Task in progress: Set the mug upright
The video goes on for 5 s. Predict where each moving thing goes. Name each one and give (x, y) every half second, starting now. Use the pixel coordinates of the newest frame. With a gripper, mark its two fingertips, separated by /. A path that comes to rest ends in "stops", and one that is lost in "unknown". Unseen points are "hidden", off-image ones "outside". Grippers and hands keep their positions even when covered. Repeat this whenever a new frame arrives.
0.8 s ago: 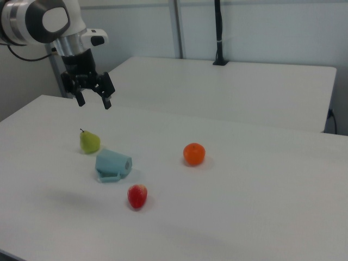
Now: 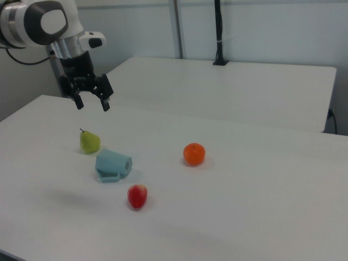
light blue mug: (113, 165) (113, 165) (113, 165) (113, 164) (113, 162) (114, 159) (108, 157) (100, 156) (93, 155) (96, 157) (97, 158)
robot gripper: (80, 108)/(106, 110) (83, 126)/(104, 122) (86, 144)/(101, 133) (92, 155)/(103, 142) (104, 155)/(111, 146) (115, 155)/(119, 151) (113, 154)/(116, 152) (107, 154)/(110, 153) (101, 154)/(107, 153) (98, 148)/(117, 146) (97, 129)/(122, 129)

